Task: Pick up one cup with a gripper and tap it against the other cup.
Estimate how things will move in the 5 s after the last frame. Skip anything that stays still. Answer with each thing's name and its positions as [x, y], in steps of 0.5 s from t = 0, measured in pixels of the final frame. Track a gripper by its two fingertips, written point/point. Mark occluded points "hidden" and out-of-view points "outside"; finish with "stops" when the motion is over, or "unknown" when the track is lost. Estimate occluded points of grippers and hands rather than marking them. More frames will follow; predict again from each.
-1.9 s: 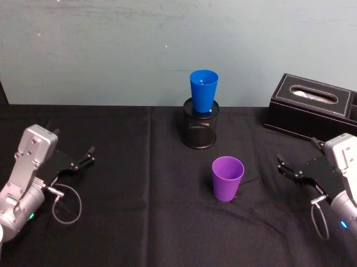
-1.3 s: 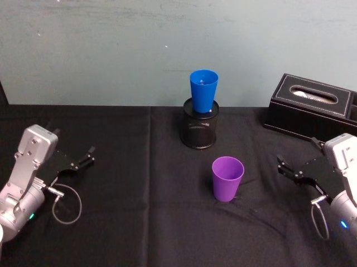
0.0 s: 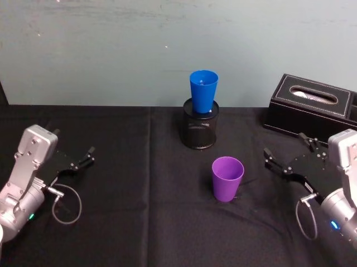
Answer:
purple plastic cup: [227, 178] [227, 178] [227, 178] [227, 178] [227, 178] [227, 178] [227, 176] [226, 177] [227, 176] [228, 174] [231, 167]
robot's right gripper: [266, 153]/[299, 138] [258, 164]/[291, 150] [239, 180]/[271, 163] [223, 188]/[254, 172] [216, 187]/[247, 171] [215, 183]/[245, 169] [212, 181]/[241, 166] [210, 181]/[239, 166] [213, 179]/[235, 168] [214, 179]/[235, 168] [216, 173]/[237, 162]

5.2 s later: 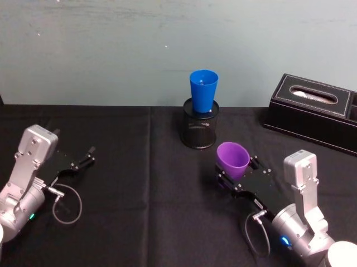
purple plastic cup: [231, 164] [241, 145] [245, 136] [249, 131] [255, 116] [247, 108] [240, 99] [233, 92] [229, 88] [225, 85] [225, 86]
robot's right gripper: [218, 168]/[239, 156] [226, 148]/[249, 136] [229, 141]/[253, 128] [233, 134]/[257, 123] [240, 117]/[264, 108] [232, 109]/[255, 100] [225, 97]/[247, 88] [220, 92]/[240, 82] [215, 89]/[235, 79] [211, 87]/[231, 77] [211, 87]/[231, 77]

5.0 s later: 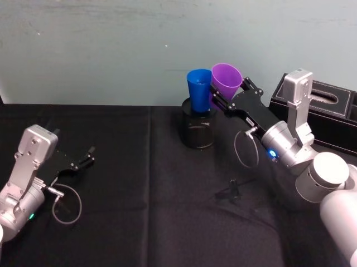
purple plastic cup: [225, 86] [227, 89] [228, 93] [230, 97] stops
robot's right gripper: [211, 87]/[231, 77] [213, 95]/[234, 85] [215, 99]/[237, 89] stops

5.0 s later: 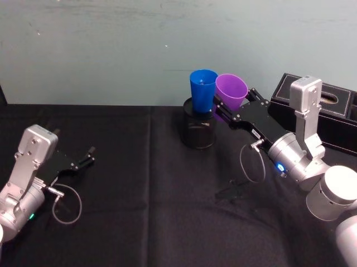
purple plastic cup: [230, 97] [230, 97] [229, 97] [226, 98] [223, 106] [220, 120] [222, 133] [228, 145] [230, 157] [232, 167] [234, 173]
robot's right gripper: [215, 99]/[237, 88] [215, 99]/[237, 88] [215, 99]/[237, 88] [212, 98]/[233, 88] [208, 109]/[228, 98] [205, 120]/[226, 109] [207, 136]/[228, 124] [213, 147]/[235, 136] [216, 158]/[238, 148] [217, 168]/[239, 158] [220, 174]/[241, 164]

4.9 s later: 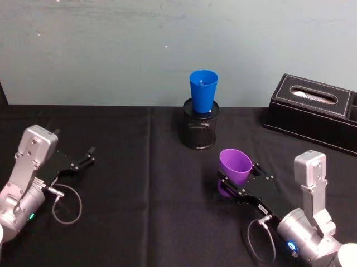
robot's right gripper: [220, 173]/[241, 163] [221, 178]/[242, 168] [220, 179]/[241, 168] [221, 178]/[241, 167] [219, 179]/[242, 166] [217, 181]/[245, 166] [215, 182]/[242, 165] [215, 180]/[242, 161] [220, 168]/[250, 148] [243, 157]/[277, 141] [265, 160]/[301, 150]

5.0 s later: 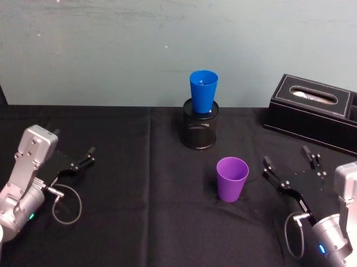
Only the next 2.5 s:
robot's right gripper: [265, 160]/[301, 150] [269, 171]/[303, 165] [267, 175]/[300, 170] stops

